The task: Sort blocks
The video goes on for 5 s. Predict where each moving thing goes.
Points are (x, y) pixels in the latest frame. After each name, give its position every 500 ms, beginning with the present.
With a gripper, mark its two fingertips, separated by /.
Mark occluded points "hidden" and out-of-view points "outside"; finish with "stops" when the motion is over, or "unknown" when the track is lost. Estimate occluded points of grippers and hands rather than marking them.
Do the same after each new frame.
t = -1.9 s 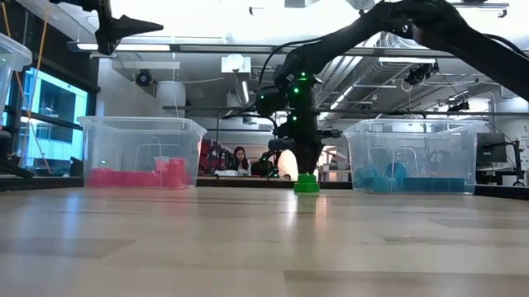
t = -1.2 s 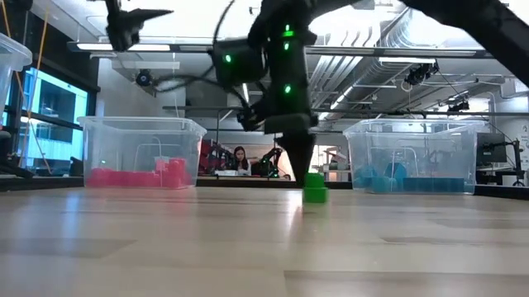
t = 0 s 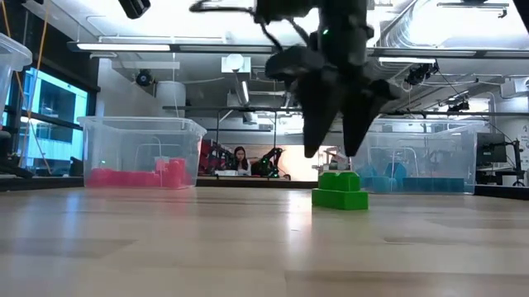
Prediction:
green block: (340, 191) (340, 191) (344, 191) (316, 91) (294, 10) (290, 11) (287, 12) (238, 59) hidden hidden hidden
robot's left gripper: outside outside outside outside (264, 1)/outside (290, 23)/outside (283, 14)/outside (243, 55)/(242, 45) outside outside outside
robot's right gripper: (327, 154)/(350, 156) (341, 197)/(368, 196) (362, 209)/(364, 208) (318, 68)/(318, 68) (298, 24)/(298, 24) (290, 28)/(290, 28) (289, 29)/(289, 29) (284, 22)/(287, 31) (287, 33)/(294, 42) (288, 38)/(295, 48) (283, 31)/(292, 45)

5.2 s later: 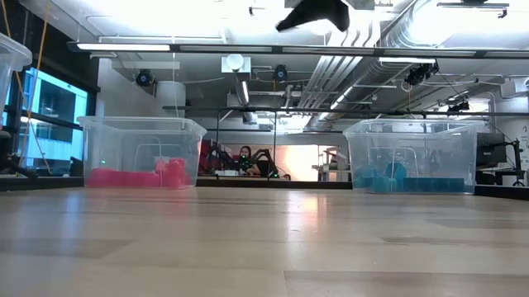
robot's left gripper: outside (125, 26)/outside (131, 57)/(114, 16) (143, 82)/(131, 45) (143, 89)/(133, 54) stops
robot's right gripper: (266, 11)/(278, 30) outside/(259, 21) outside outside/(358, 9) (378, 39)/(375, 64) (384, 79)/(380, 97) (395, 121)/(394, 136) (415, 63)/(406, 83) (415, 57)/(406, 78) (415, 72)/(407, 91) (415, 72)/(407, 92)

